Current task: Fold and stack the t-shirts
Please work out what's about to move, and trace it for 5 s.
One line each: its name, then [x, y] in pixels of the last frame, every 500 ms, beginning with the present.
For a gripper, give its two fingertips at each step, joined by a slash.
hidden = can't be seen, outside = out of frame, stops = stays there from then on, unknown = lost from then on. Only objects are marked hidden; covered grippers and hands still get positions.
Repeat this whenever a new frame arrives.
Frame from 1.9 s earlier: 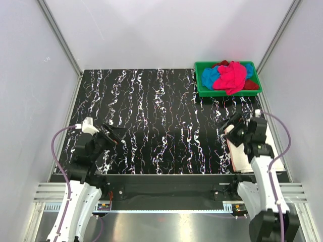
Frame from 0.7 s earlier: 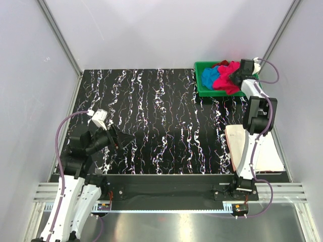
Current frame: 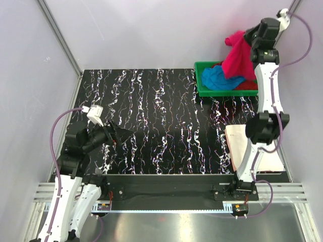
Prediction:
bright pink t-shirt: [239, 57] [176, 96] [164, 127] [164, 127] [164, 127] [164, 127] [164, 127] [164, 127] [157, 121] [141, 107] [132, 107]
robot's left gripper: [122, 130]/[133, 131] [119, 136]/[130, 134] [122, 142]/[131, 138] [137, 124]/[148, 122] [135, 122]/[144, 120] [136, 127]/[142, 126] [139, 127]/[140, 126] [139, 127]/[140, 127] [139, 124]/[139, 124] [113, 98]/[113, 98] [34, 108]/[34, 108]
robot's right gripper: [247, 31]/[247, 31] [191, 71]/[192, 71] [181, 142]/[195, 145] [182, 126]/[190, 128] [184, 115]/[192, 117] [184, 107]/[192, 109] [179, 97]/[184, 98] [175, 100]/[180, 100] [180, 100]/[180, 100] [192, 80]/[192, 80] [240, 81]/[240, 81]

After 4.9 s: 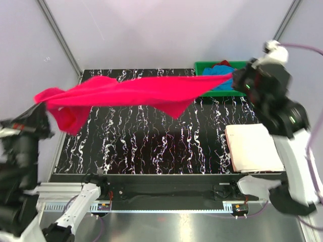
bright pink t-shirt: [129, 96] [138, 137] [144, 123] [144, 115] [143, 115] [141, 108] [141, 104] stops
robot's left gripper: [43, 100]/[43, 100] [65, 102]/[65, 102] [92, 88]/[103, 84] [99, 113]/[109, 107] [114, 124]/[120, 119] [118, 113]/[122, 107] [108, 110]/[116, 102] [84, 147]/[89, 138] [83, 149]/[87, 141] [85, 148]/[88, 142] [86, 142]/[86, 142]
robot's right gripper: [234, 72]/[234, 72] [223, 91]/[223, 91] [192, 71]/[199, 73] [192, 108]/[200, 109] [190, 132]/[193, 132] [177, 107]/[181, 107] [181, 99]/[189, 99] [183, 117]/[191, 118] [182, 122]/[190, 123] stops

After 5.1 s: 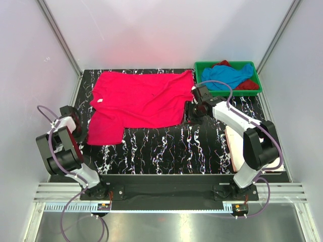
bright pink t-shirt: [140, 103] [140, 103] [140, 103] [140, 103] [140, 103] [141, 103] [132, 88] [133, 107] [135, 128] [133, 128] [131, 116]
robot's left gripper: [86, 141]/[86, 141] [92, 139]/[92, 139] [95, 141]/[95, 141] [96, 140]/[96, 140] [96, 139]/[96, 139] [92, 127]/[92, 127] [62, 67]/[62, 67] [8, 58]/[8, 58] [18, 73]/[18, 73] [89, 78]/[89, 78] [91, 64]/[91, 64]
robot's right gripper: [182, 123]/[190, 124] [200, 122]/[207, 128] [202, 118]/[208, 123] [198, 118]/[203, 123] [198, 116]/[201, 118] [200, 118]/[200, 118] [193, 72]/[193, 72] [204, 68]/[204, 68] [203, 84]/[203, 84] [179, 89]/[179, 89] [187, 77]/[187, 77]

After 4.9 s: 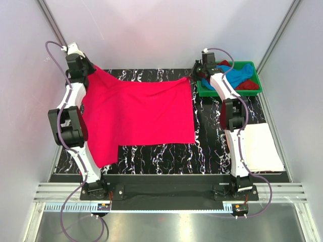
bright pink t-shirt: [131, 116] [131, 118] [131, 122] [131, 124] stops
robot's left gripper: [92, 64]/[92, 64] [87, 75]/[87, 75] [76, 90]/[76, 90] [78, 104]/[78, 104] [81, 109]/[81, 109] [82, 117]/[82, 117] [79, 119]/[79, 119] [80, 123]/[80, 123] [75, 122]/[83, 112] [78, 103]/[86, 97] [80, 101]/[86, 97]
robot's right gripper: [186, 77]/[186, 77] [188, 81]/[188, 81] [189, 85]/[189, 85] [191, 95]/[191, 95] [191, 94]/[191, 94] [192, 97]/[192, 97] [192, 98]/[192, 98] [190, 103]/[190, 103] [190, 97]/[195, 99] [188, 91]/[193, 92] [190, 93]/[194, 93]

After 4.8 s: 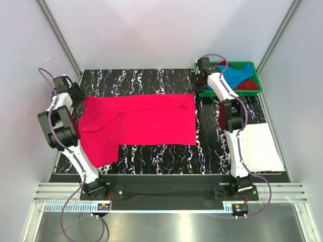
robot's left gripper: [79, 102]/[86, 98] [81, 98]/[85, 96] [84, 97]/[86, 95] [82, 98]/[82, 98] [78, 98]/[78, 98] [78, 98]/[78, 98] [78, 98]/[78, 98] [78, 98]/[78, 98] [78, 98]/[78, 98] [75, 103]/[81, 97] [94, 108]/[98, 104]
robot's right gripper: [189, 92]/[194, 93] [190, 93]/[194, 93] [189, 93]/[193, 94] [189, 93]/[194, 94] [187, 96]/[191, 97] [187, 94]/[190, 95] [187, 92]/[190, 92] [189, 92]/[189, 92] [190, 88]/[190, 88] [188, 89]/[192, 90] [187, 102]/[188, 103]

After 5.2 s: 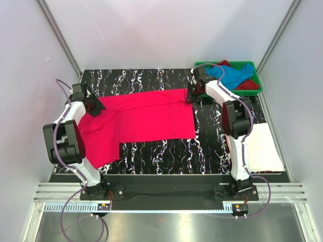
robot's left gripper: [101, 112]/[105, 109] [105, 114]/[108, 111] [105, 113]/[108, 110] [105, 115]/[108, 112] [103, 117]/[106, 114] [97, 123]/[99, 119] stops
robot's right gripper: [186, 103]/[187, 103] [186, 102]/[186, 102] [186, 103]/[186, 103] [189, 102]/[191, 102] [189, 100]/[193, 102] [188, 100]/[192, 103] [192, 100]/[193, 101] [192, 100]/[195, 102] [191, 99]/[193, 101] stops

